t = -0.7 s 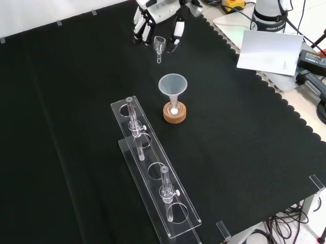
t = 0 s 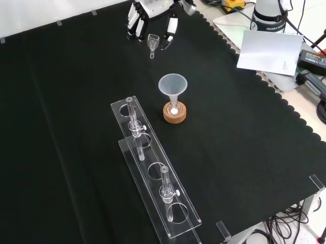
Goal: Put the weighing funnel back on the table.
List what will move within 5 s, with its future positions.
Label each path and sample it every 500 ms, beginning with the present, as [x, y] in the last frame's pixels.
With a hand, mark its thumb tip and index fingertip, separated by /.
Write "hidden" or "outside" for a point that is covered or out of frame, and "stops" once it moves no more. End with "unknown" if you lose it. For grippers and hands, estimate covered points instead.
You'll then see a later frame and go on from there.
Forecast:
small glass weighing funnel: [153, 44] [147, 51] [141, 58] [131, 74] [128, 86] [127, 96] [125, 99] [124, 102] [123, 104] [122, 106] [122, 107]
white robot hand: [162, 49]/[141, 41] [157, 55]/[135, 48] [150, 62]/[129, 55] [141, 77]/[119, 73] [138, 89]/[117, 87] [137, 98]/[116, 97] [135, 101]/[114, 100] [133, 104]/[113, 103] [132, 106]/[112, 106] [132, 108]/[112, 108] [131, 109]/[112, 110]

